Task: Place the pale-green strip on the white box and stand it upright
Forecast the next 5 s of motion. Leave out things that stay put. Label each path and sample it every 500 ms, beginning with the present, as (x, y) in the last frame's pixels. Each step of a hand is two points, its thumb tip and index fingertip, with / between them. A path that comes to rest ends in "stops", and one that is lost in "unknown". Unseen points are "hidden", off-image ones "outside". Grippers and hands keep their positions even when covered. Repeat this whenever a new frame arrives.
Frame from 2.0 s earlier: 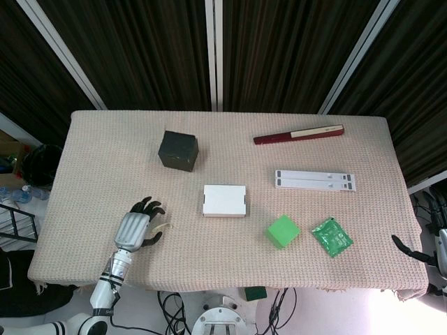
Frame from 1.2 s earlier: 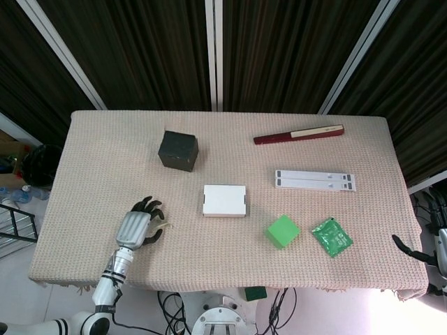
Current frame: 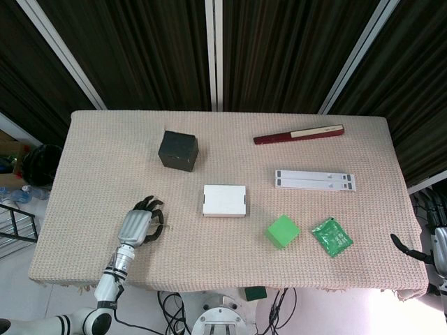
pale-green strip: (161, 225) (168, 224) (194, 209) (222, 205) (225, 204) (225, 200) stops
left robot hand: (161, 225)/(162, 224) (168, 223)/(168, 222) (193, 210)/(194, 208) (222, 207)/(222, 205) (224, 204)/(225, 203) (223, 200)/(225, 197) (222, 200)/(229, 190) (213, 200)/(221, 187) (132, 221)/(133, 200) (97, 224)/(94, 201) (92, 224)/(89, 201)
right robot hand: (391, 234)/(419, 191) (390, 234)/(418, 191) (397, 233)/(426, 191) (403, 233)/(434, 190) (406, 234)/(436, 190) (407, 234)/(437, 190) (405, 233)/(435, 189) (399, 233)/(429, 191) (352, 220)/(346, 185) (288, 209)/(266, 199) (264, 217)/(243, 201)

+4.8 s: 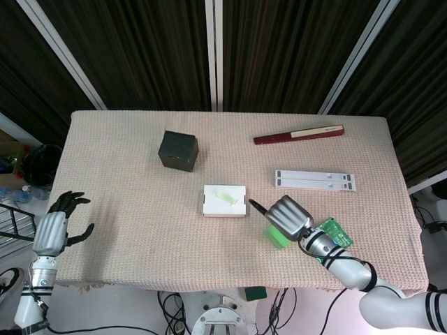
right robot hand: (271, 216)/(249, 200) (253, 218)/(234, 203) (248, 216)/(230, 200) (248, 213)/(230, 197) (249, 213)/(233, 200) (250, 214)/(236, 203) stops

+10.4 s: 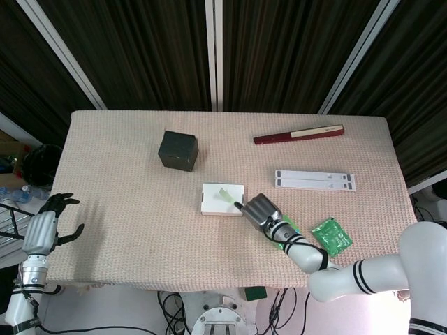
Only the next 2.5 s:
right robot hand: (251, 215)/(235, 203) (252, 214)/(235, 202) (252, 214)/(235, 203) (252, 213)/(235, 201) (252, 212)/(236, 200) (259, 212)/(236, 186)

